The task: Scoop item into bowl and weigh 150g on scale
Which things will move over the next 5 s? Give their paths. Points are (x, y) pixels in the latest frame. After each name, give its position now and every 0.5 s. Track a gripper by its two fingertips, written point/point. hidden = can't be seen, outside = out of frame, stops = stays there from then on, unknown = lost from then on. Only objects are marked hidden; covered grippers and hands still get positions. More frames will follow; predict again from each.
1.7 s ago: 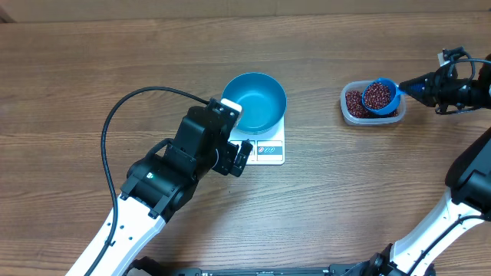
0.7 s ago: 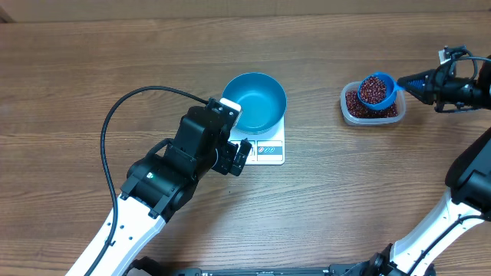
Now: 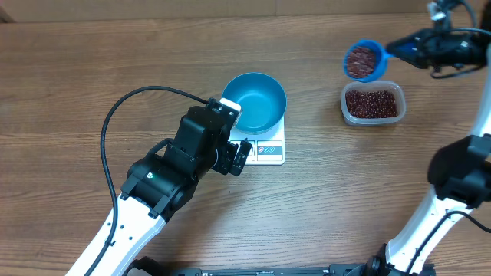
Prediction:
blue measuring scoop: (367, 61) (312, 70) (277, 80) (269, 82) (271, 78) (274, 74) (276, 72) (274, 75) (272, 77) stops
robot's right gripper: (386, 50)/(386, 50) (323, 53)/(323, 53) (279, 69)/(279, 69) (279, 66)/(279, 66) (280, 62)/(280, 62) (282, 59)/(282, 59) (283, 58)/(283, 58) (272, 64)/(272, 64) (276, 63)/(276, 63) (279, 62)/(279, 62) (270, 69)/(270, 69)

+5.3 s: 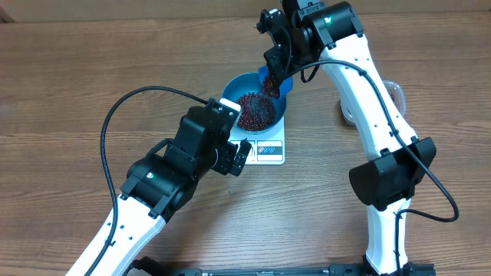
blue measuring scoop: (276, 80) (278, 79) (274, 81) (275, 83) (274, 84) (272, 86) (270, 87) stops
robot's right gripper: (274, 68)/(274, 68) (275, 68)/(275, 67) (268, 71)/(268, 71) (269, 72)/(269, 72) (267, 75)/(267, 75) (262, 77)/(262, 77) (262, 77)/(262, 77) (262, 77)/(262, 77) (265, 75)/(265, 75) (259, 76)/(259, 76) (260, 76)/(260, 76)

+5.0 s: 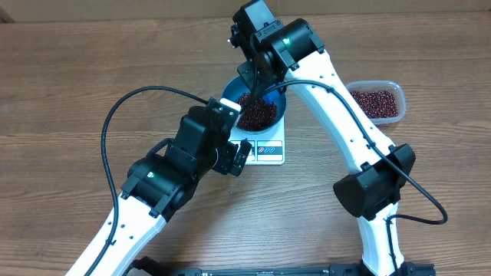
blue measuring scoop: (267, 87) (310, 71) (365, 64) (375, 81) (375, 97) (372, 101) (367, 102) (366, 102) (369, 101) (378, 100) (380, 96)
robot's right gripper: (260, 76)/(260, 76) (304, 54)/(304, 54) (361, 48)/(361, 48) (367, 72)/(367, 72) (369, 79)/(369, 79) (365, 87)/(365, 87) (357, 87)/(357, 87) (363, 86)/(363, 86) (374, 86)/(374, 86) (390, 87)/(390, 87) (395, 86)/(395, 86)

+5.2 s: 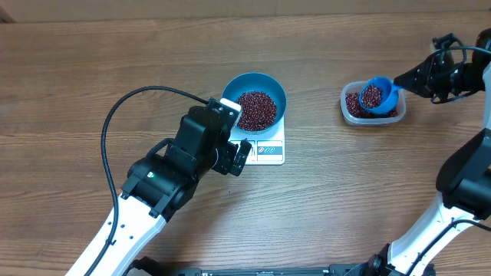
blue measuring scoop: (381, 94) (375, 78) (332, 76) (284, 90) (279, 95) (277, 93) (276, 87) (272, 85) stops
robot's right gripper: (396, 82)/(396, 82) (400, 65)/(400, 65) (349, 64)/(349, 64) (292, 69)/(293, 69) (284, 64)/(284, 64) (283, 61)/(283, 61) (282, 55)/(282, 55) (277, 53)/(277, 53) (269, 57)/(269, 57) (272, 55)/(272, 55) (266, 56)/(266, 56)

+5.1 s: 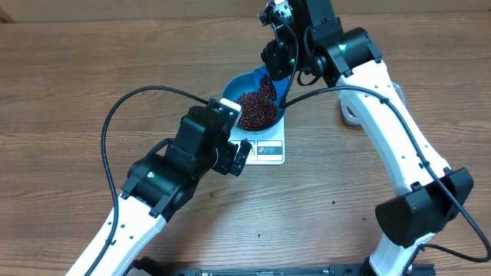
blue measuring scoop: (272, 82) (272, 81) (272, 78) (269, 77) (264, 77) (259, 79) (258, 79) (258, 79) (257, 79) (255, 76) (263, 70)
robot's right gripper: (267, 56)/(267, 56) (266, 55)/(266, 55) (266, 54)/(266, 54) (263, 55)/(263, 55) (258, 58)/(258, 58) (254, 61)/(254, 61) (253, 62)/(253, 62) (252, 62)/(252, 62) (251, 63)/(251, 63) (251, 63)/(251, 63) (252, 41)/(252, 41)

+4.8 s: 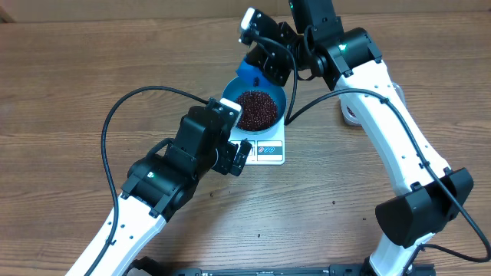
blue measuring scoop: (254, 73) (277, 67) (299, 60) (330, 61) (382, 79) (379, 91) (374, 100) (366, 99) (369, 99) (375, 97) (377, 91)
robot's right gripper: (249, 56)/(249, 56) (287, 29)/(288, 29) (296, 37)/(296, 37) (352, 31)/(352, 31) (389, 50)/(389, 50) (383, 64)/(383, 64) (377, 71)/(377, 71) (364, 66)/(364, 66) (382, 69)/(382, 69) (396, 65)/(396, 65) (398, 59)/(398, 59)

